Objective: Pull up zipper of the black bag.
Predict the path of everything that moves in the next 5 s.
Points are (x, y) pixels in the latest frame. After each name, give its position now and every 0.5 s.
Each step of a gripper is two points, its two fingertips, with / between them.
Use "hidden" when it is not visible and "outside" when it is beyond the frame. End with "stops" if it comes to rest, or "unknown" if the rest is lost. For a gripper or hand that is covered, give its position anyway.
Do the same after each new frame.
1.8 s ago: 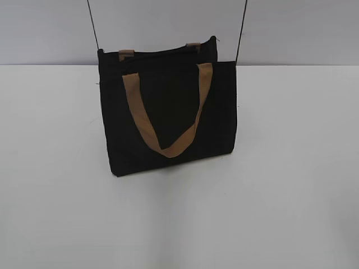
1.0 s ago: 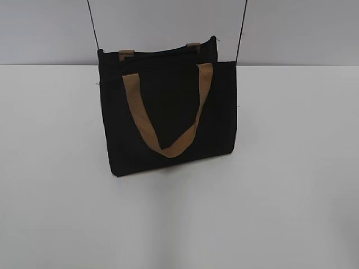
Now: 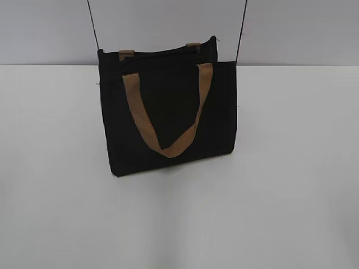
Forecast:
robot's left gripper: outside outside outside/(20, 85) (51, 135)/(73, 140) (89, 135)/(106, 143) (108, 126)/(123, 133) (119, 125)/(124, 128) (120, 129)/(121, 129) (107, 103)/(108, 103) (78, 56)/(79, 56) (74, 37)/(75, 37)
robot's right gripper: outside outside outside outside outside outside outside outside outside outside (303, 162)/outside

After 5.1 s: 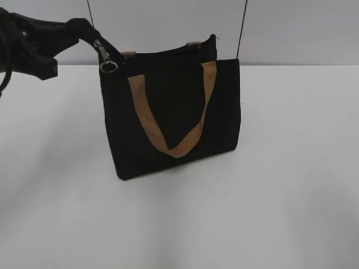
robot's left gripper: (73, 32)/(74, 33) (74, 26)/(75, 27) stops
robot's right gripper: outside outside (325, 137)/(344, 118) (280, 92)/(296, 74) (172, 78)/(188, 63) (119, 74)/(135, 58) (106, 72)/(118, 59) (110, 68)/(114, 63) (112, 65)/(112, 65) (128, 70)/(128, 70) (157, 55)/(157, 55)

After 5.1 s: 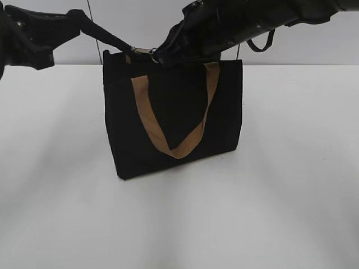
robot's left gripper: (74, 24)/(75, 25) (62, 20)/(63, 21) (59, 24)/(60, 24) (58, 26)/(59, 26) (57, 25)/(58, 25) (55, 24)/(59, 26) (33, 41)/(53, 47) outside/(22, 85) outside/(19, 126) outside/(9, 120) outside/(3, 146)
robot's right gripper: (163, 57)/(163, 57) (169, 62)/(169, 62) (180, 64)/(180, 64) (213, 48)/(213, 48) (229, 44)/(229, 44) (223, 47)/(231, 44) (220, 56)/(235, 51) (232, 62)/(246, 54) (272, 58)/(289, 53) outside outside

